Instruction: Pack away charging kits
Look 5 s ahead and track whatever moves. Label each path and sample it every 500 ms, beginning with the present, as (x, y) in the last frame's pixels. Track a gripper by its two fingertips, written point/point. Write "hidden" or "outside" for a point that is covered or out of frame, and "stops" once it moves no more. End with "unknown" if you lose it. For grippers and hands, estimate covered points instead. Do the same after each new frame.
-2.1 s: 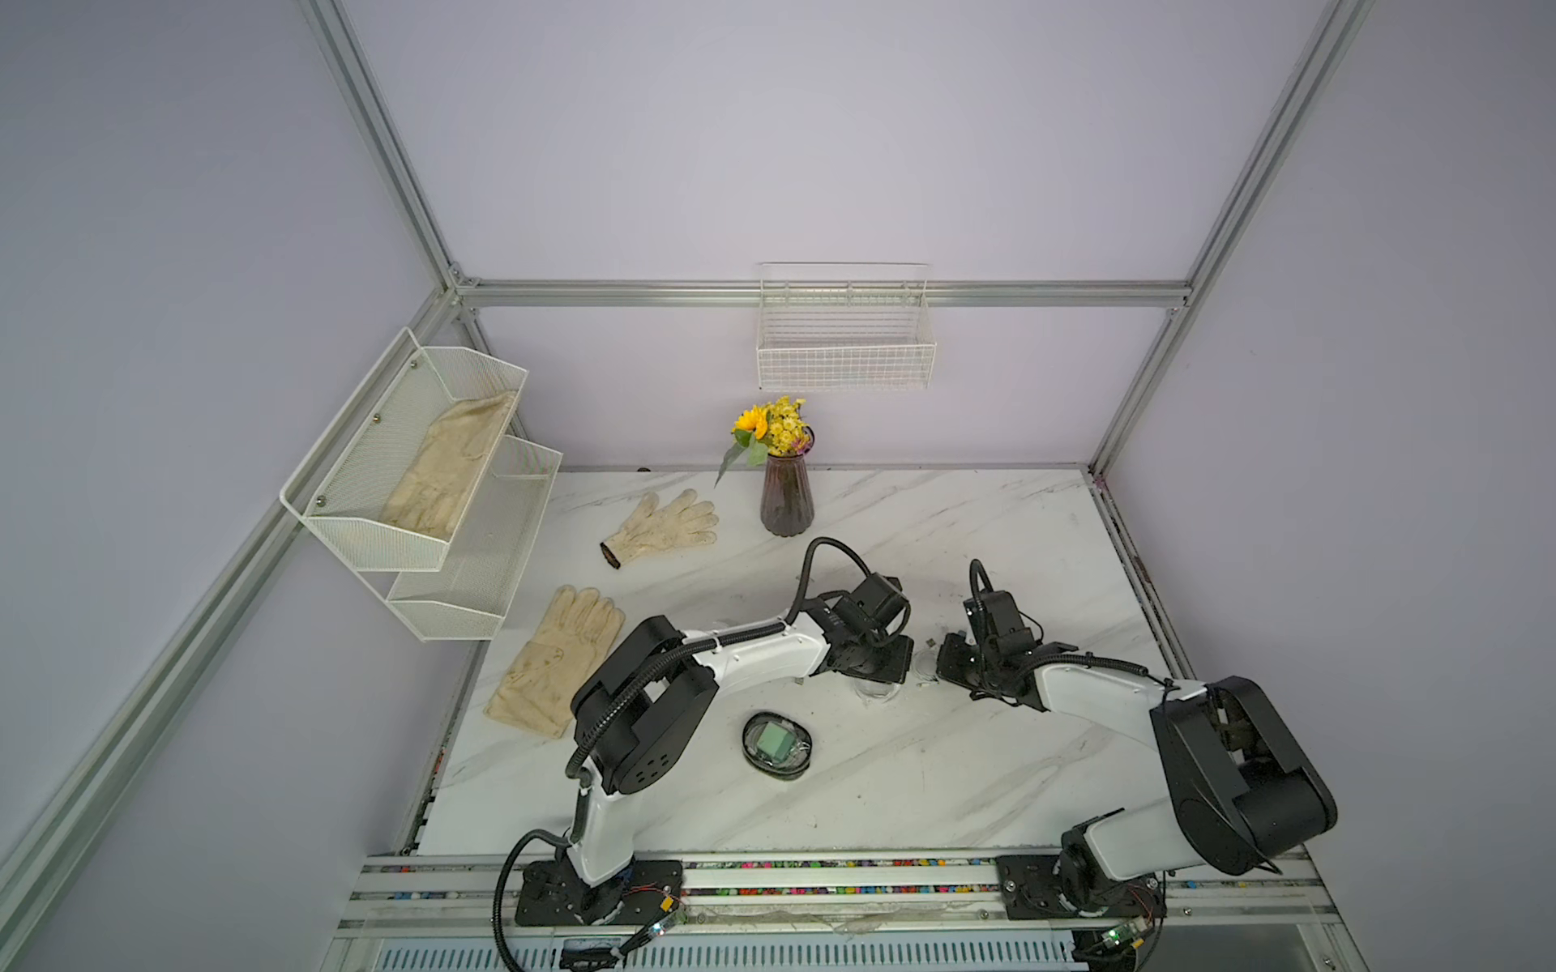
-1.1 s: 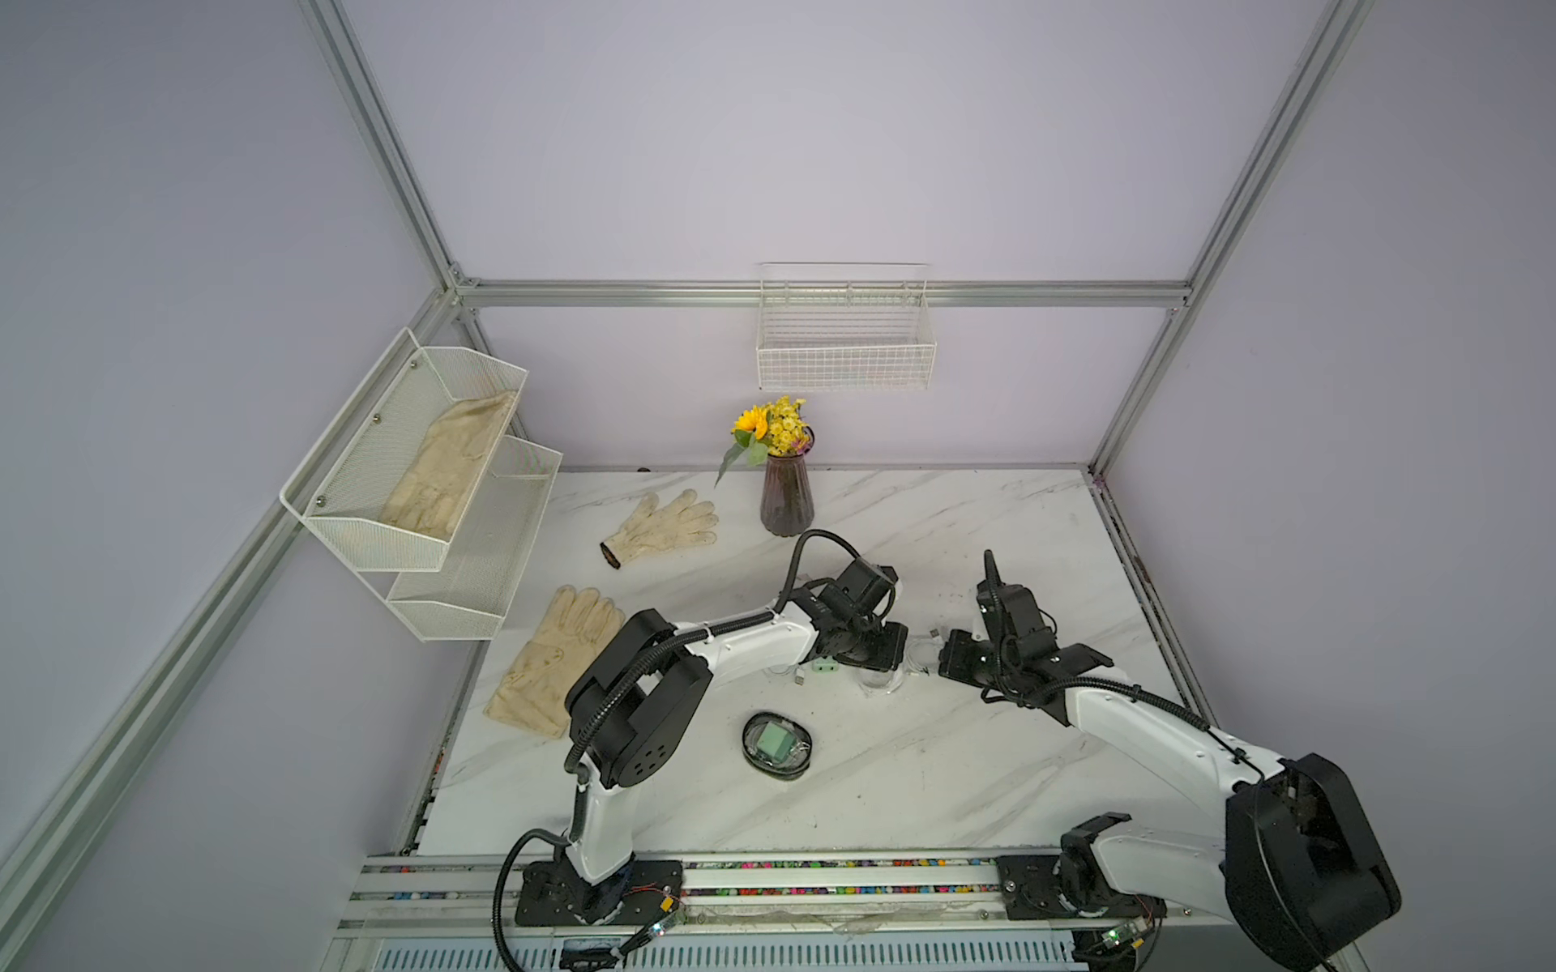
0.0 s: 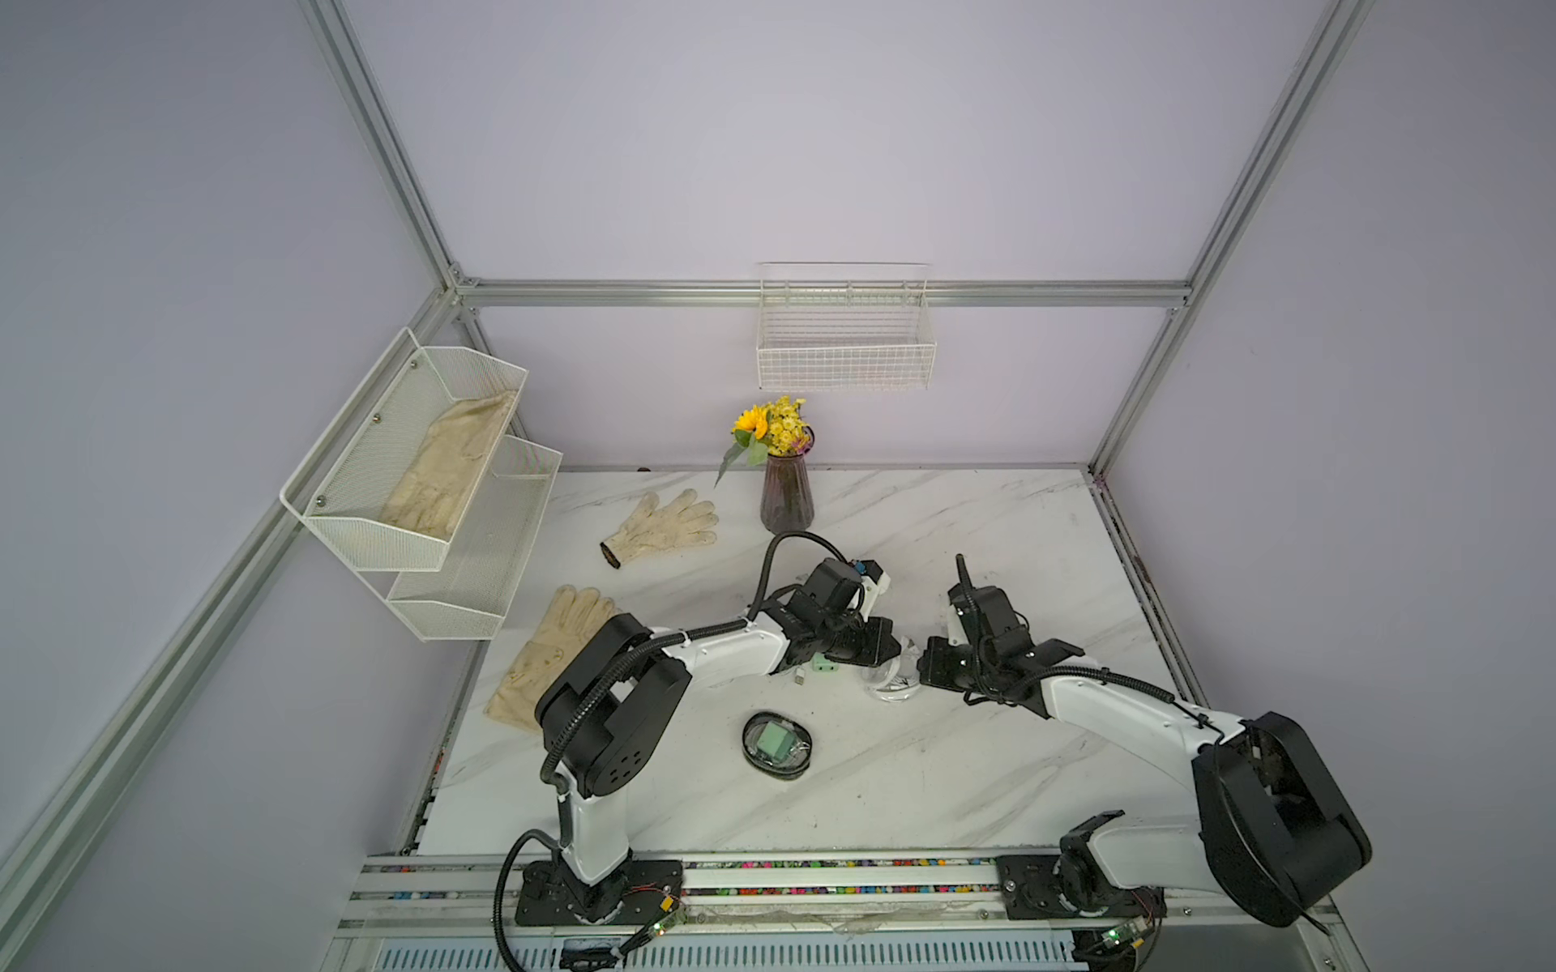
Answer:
teal charger block: hidden hidden hidden (963, 654) (963, 654) (963, 654) hidden (902, 662) (899, 663) stops
robot's right gripper: (919, 666)/(921, 666) (908, 679)/(910, 679) (906, 638)/(921, 642) (955, 620)/(991, 635) (951, 637)/(983, 649) (955, 634)/(978, 642) (902, 647)/(923, 653) (889, 656)/(910, 663) stops

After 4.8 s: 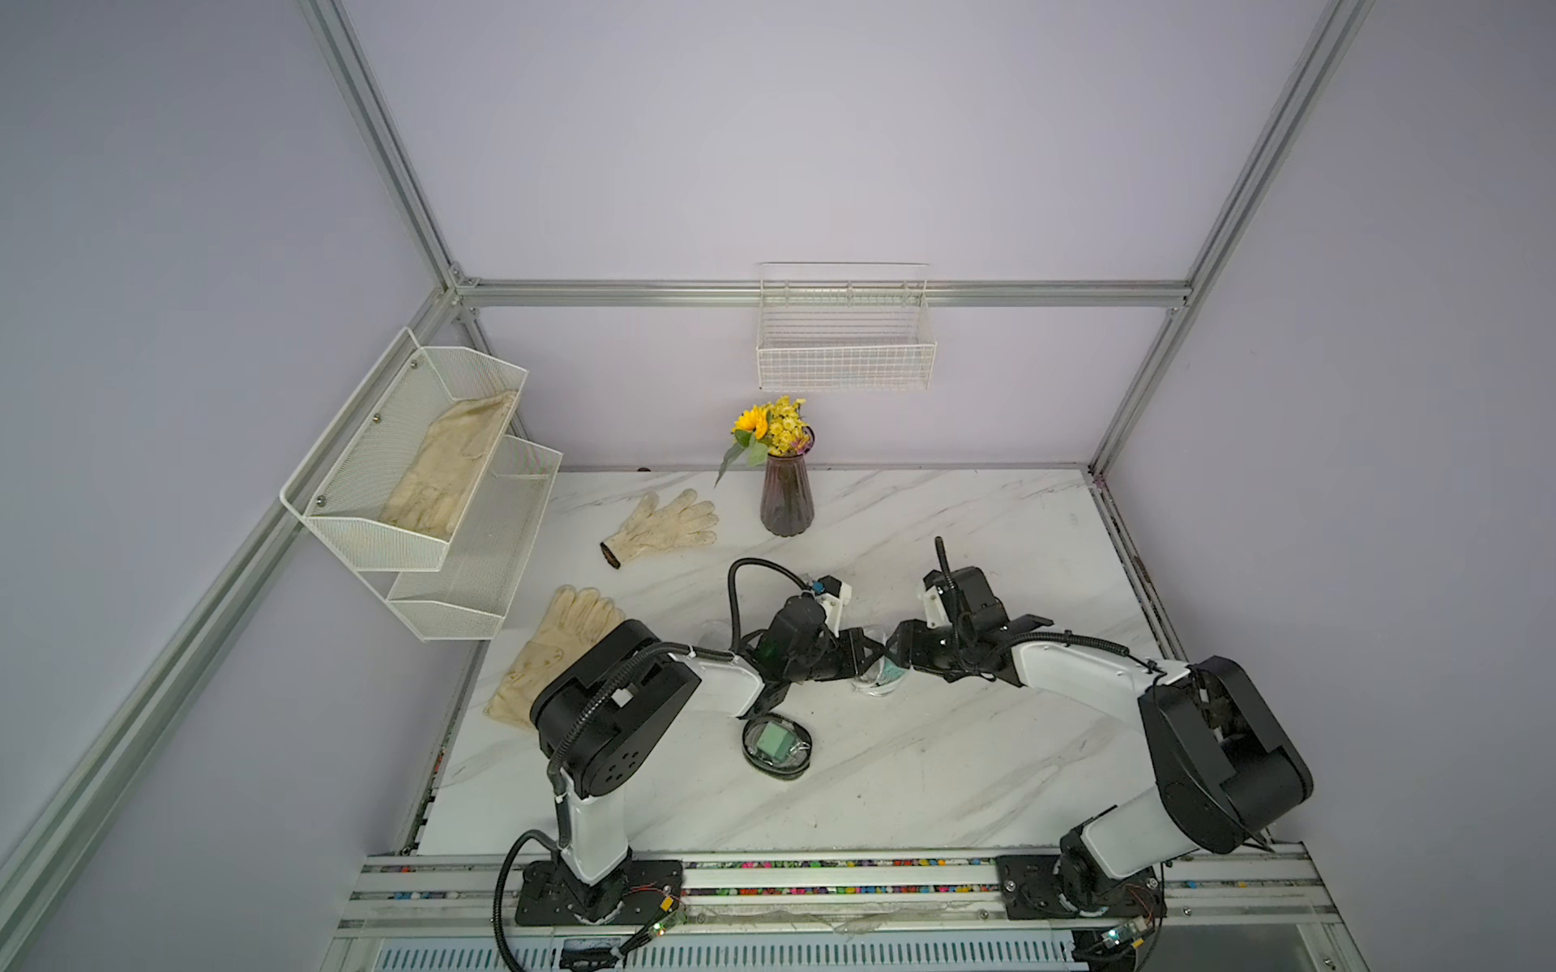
robot's left gripper: (882, 651)/(883, 651) (880, 650)/(881, 650) (879, 649)/(880, 649) (877, 649)/(878, 648) (862, 650)/(887, 647) (843, 654)/(874, 652) (835, 658)/(867, 657) (839, 660)/(873, 656) (851, 667)/(886, 661) (868, 661)/(902, 653) (881, 660)/(912, 651)
robot's right gripper: (882, 650)/(908, 656) (879, 649)/(903, 655) (879, 648)/(892, 652) (872, 653)/(880, 656) (888, 640)/(906, 646) (881, 649)/(897, 654) (881, 654)/(883, 654) (908, 656)/(909, 657) stops

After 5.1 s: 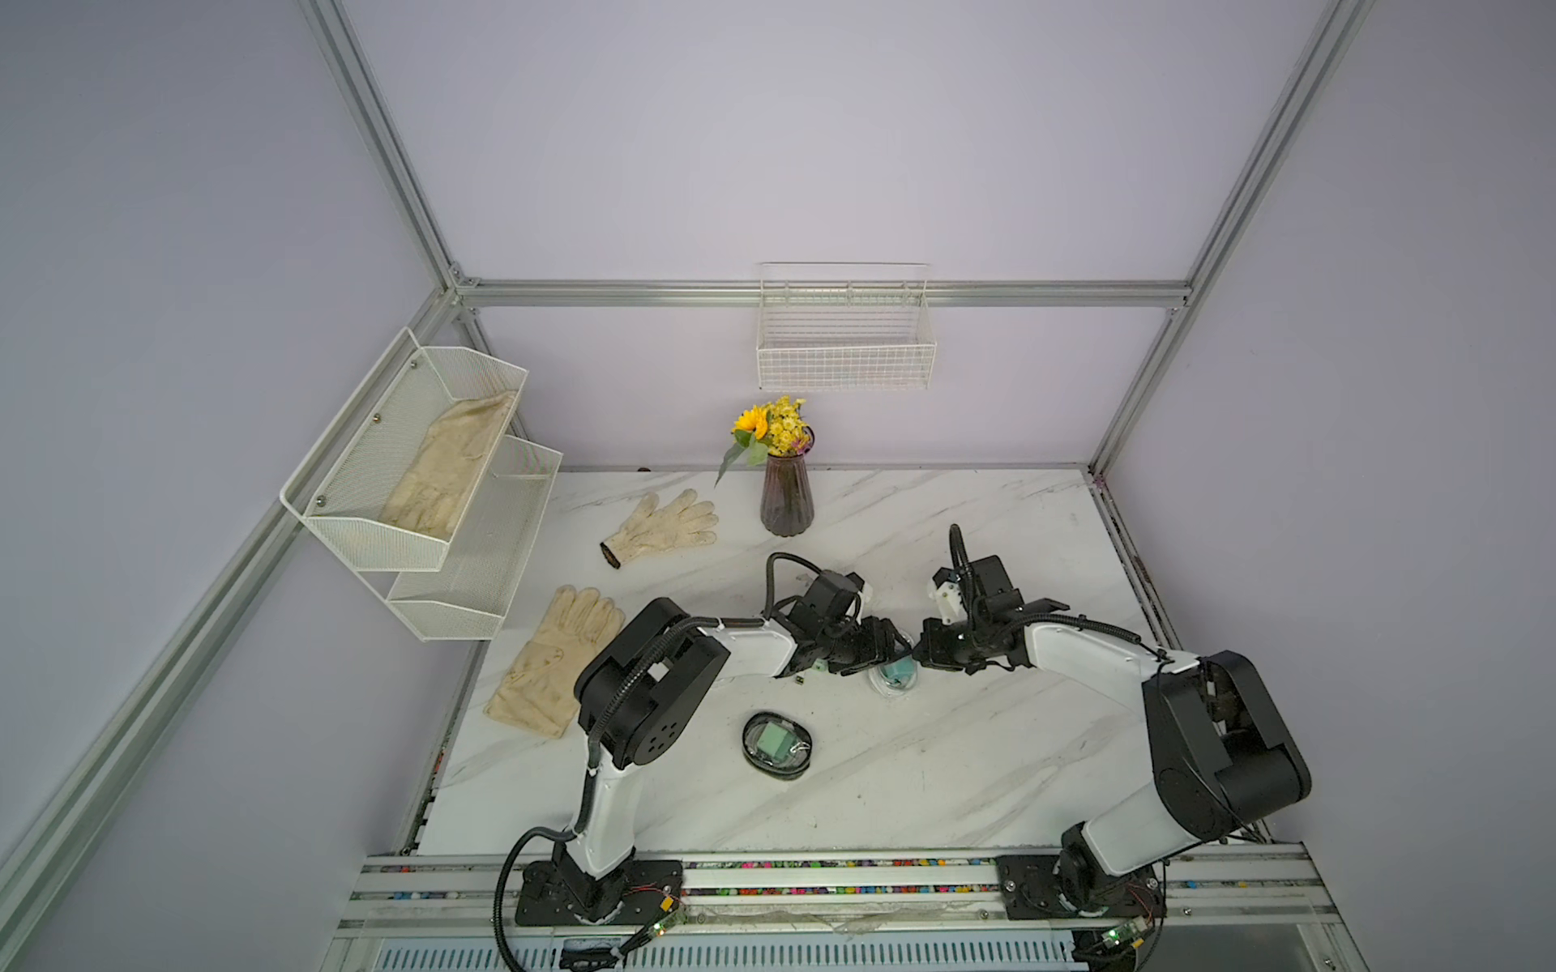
clear round pouch with white cable: (892, 666) (894, 668) (893, 666) (886, 648) (883, 602) (883, 585) stops
teal charger block: (900, 671) (900, 673) (896, 671) (891, 653) (887, 606) (887, 590) (887, 586) stops
robot's left gripper: (882, 661)/(910, 652) (888, 663)/(910, 655) (893, 661)/(906, 655) (883, 638)/(895, 631) (877, 599)/(888, 589) (877, 583)/(887, 572) (877, 580)/(887, 568) (877, 579)/(888, 568) (877, 579)/(888, 567) (877, 576)/(888, 565) (870, 568)/(880, 557)
robot's right gripper: (914, 655)/(915, 655) (914, 660)/(915, 660) (913, 660)/(915, 660) (914, 608)/(924, 608) (906, 619)/(920, 616) (889, 637)/(904, 632) (887, 624)/(900, 621) (883, 620)/(896, 617) (885, 617)/(892, 615) (897, 613)/(898, 613) (902, 606)/(903, 605)

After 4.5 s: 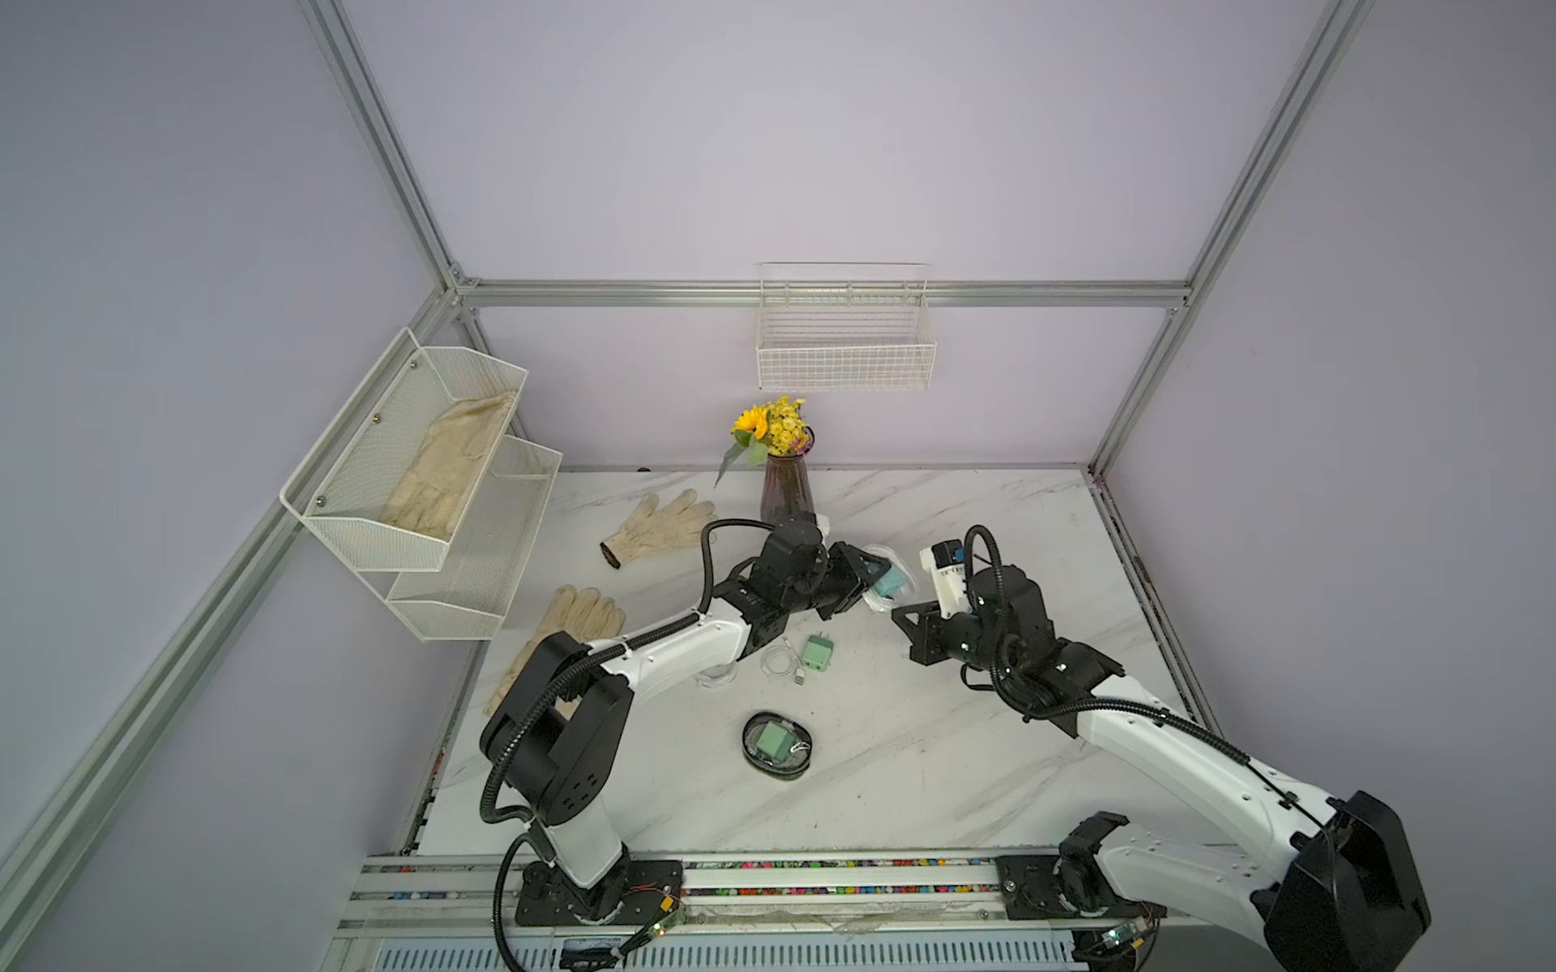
clear round pouch with white cable: (885, 578) (880, 574) (876, 569) (866, 565) (859, 572) (874, 595) (874, 594) (870, 590) (869, 578) (865, 569) (836, 559)
teal charger block: (890, 583) (883, 578) (877, 572) (866, 567) (859, 576) (878, 600) (875, 597) (868, 589) (864, 577) (858, 569) (832, 556)
robot's left gripper: (877, 577)/(888, 565) (870, 568)/(880, 557) (867, 559)/(876, 549) (858, 560)/(866, 552) (852, 566)/(860, 562) (866, 588)/(873, 588) (877, 594)/(882, 596) (877, 587)/(885, 589) (889, 572)/(895, 571) (884, 556)/(887, 554) (850, 548)/(854, 539)
robot's right gripper: (895, 613)/(897, 613) (902, 606)/(904, 606) (906, 594)/(908, 594) (891, 603)/(893, 602) (893, 603)/(895, 602) (890, 570)/(920, 557) (884, 617)/(896, 608) (882, 614)/(883, 614) (886, 596)/(886, 595) (887, 592)/(891, 590) (862, 601)/(878, 588)

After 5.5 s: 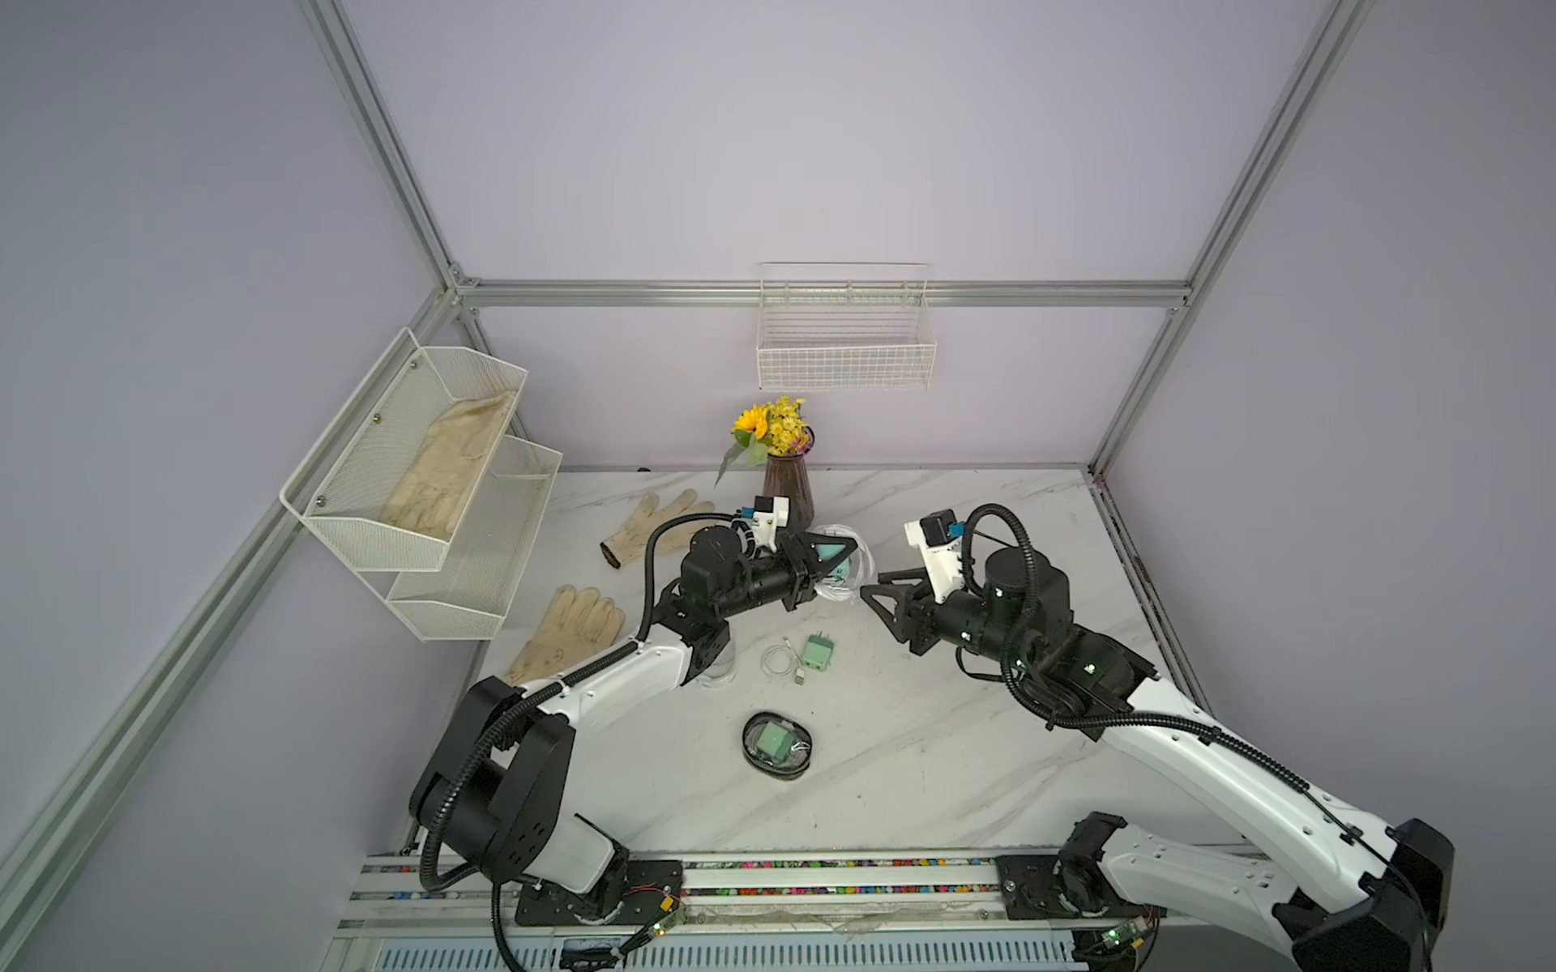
clear round pouch with white cable: (839, 564) (837, 562) (836, 559) (836, 557) (834, 565) (822, 568) (819, 569) (819, 571) (833, 604) (848, 639) (856, 649)
teal charger block: (836, 564) (834, 562) (834, 560) (833, 560) (830, 569) (817, 569) (813, 567) (807, 571) (823, 602) (839, 634) (846, 644)
robot's left gripper: (850, 557)/(855, 545) (850, 554)/(855, 542) (850, 554)/(855, 541) (850, 552)/(854, 539) (844, 562)/(849, 551) (834, 563)/(839, 555) (826, 560)/(831, 555) (825, 565)/(829, 564) (826, 576)/(830, 576) (855, 634)/(860, 635) (864, 646)/(870, 650)
robot's right gripper: (861, 593)/(878, 581) (854, 603)/(869, 593) (849, 601)/(860, 593) (853, 595)/(855, 594) (866, 597)/(867, 596) (853, 607)/(854, 606) (851, 606)/(852, 605) (855, 602)/(856, 601) (863, 601)/(864, 600) (877, 570)/(902, 546) (863, 637)/(874, 622)

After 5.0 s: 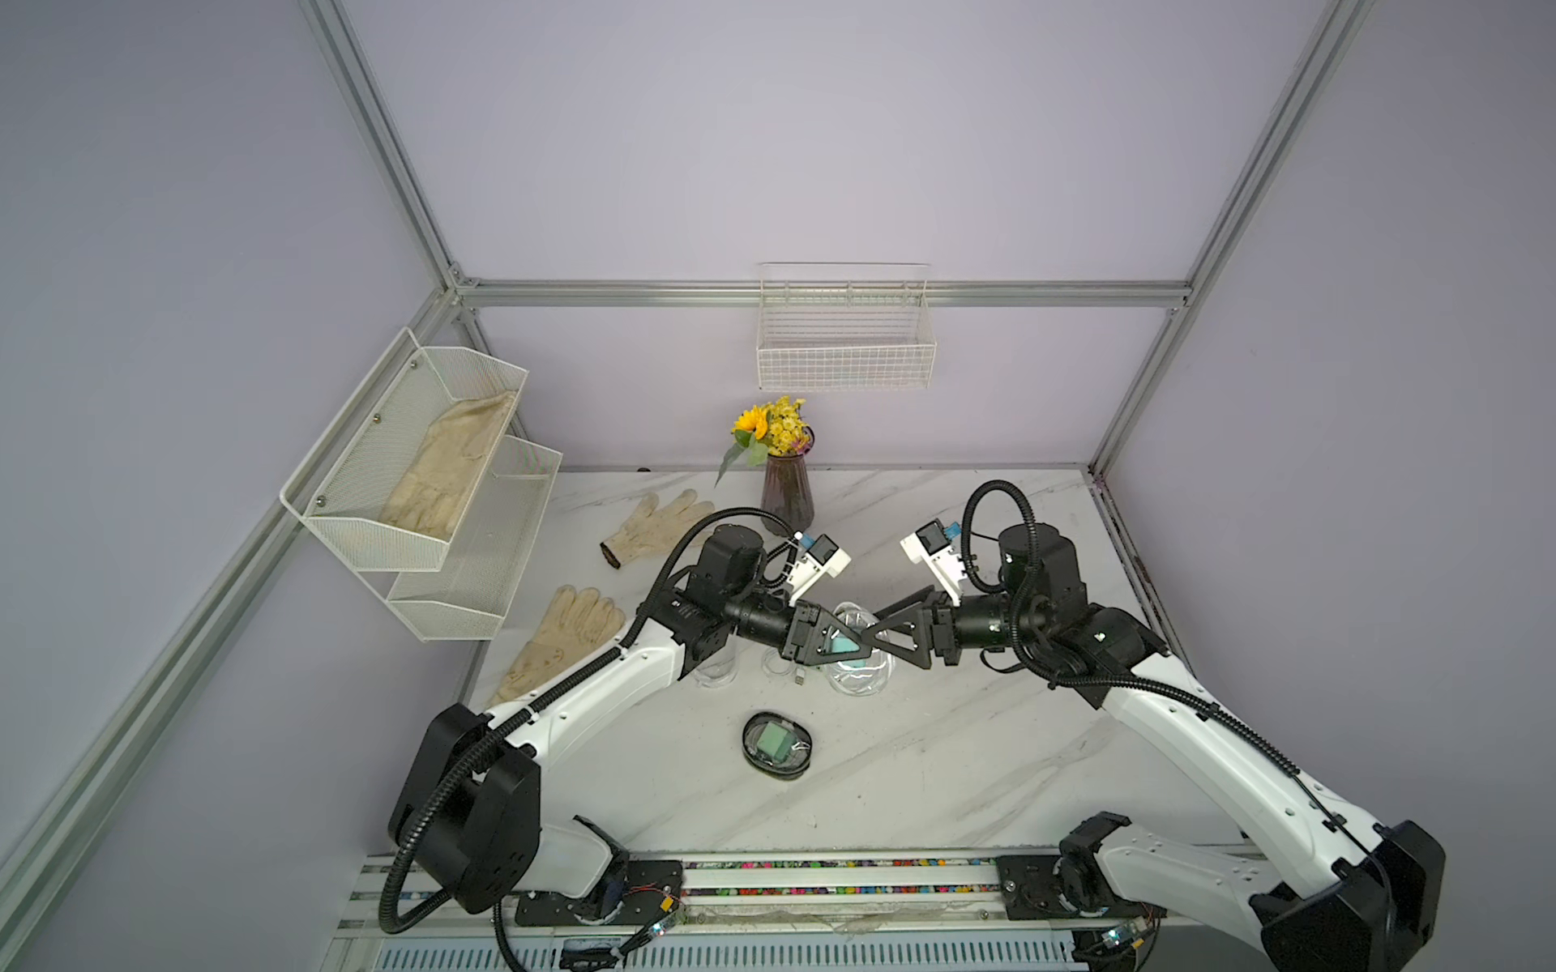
clear round pouch with white cable: (856, 649) (853, 654) (856, 657) (858, 661) (856, 654) (873, 617) (881, 606) (890, 593) (873, 584) (850, 577) (844, 583)
teal charger block: (846, 644) (844, 646) (845, 650) (846, 654) (851, 651) (868, 625) (876, 614) (886, 602) (868, 591) (845, 581) (839, 586)
robot's left gripper: (864, 646)/(870, 650) (863, 651)/(868, 654) (869, 654)/(872, 659) (869, 655)/(873, 659) (870, 642)/(877, 649) (870, 593)/(879, 597) (903, 598)/(907, 596) (900, 586)/(902, 584) (863, 562)/(863, 551) (848, 573)/(851, 558) (841, 580)/(845, 564)
robot's right gripper: (863, 637)/(874, 622) (864, 632)/(866, 629) (866, 626)/(876, 614) (863, 628)/(865, 623) (865, 620)/(865, 619) (899, 591)/(899, 592) (923, 573)/(923, 574) (924, 576)/(924, 579) (887, 578)/(898, 575) (845, 607)/(861, 599) (844, 617)/(856, 611)

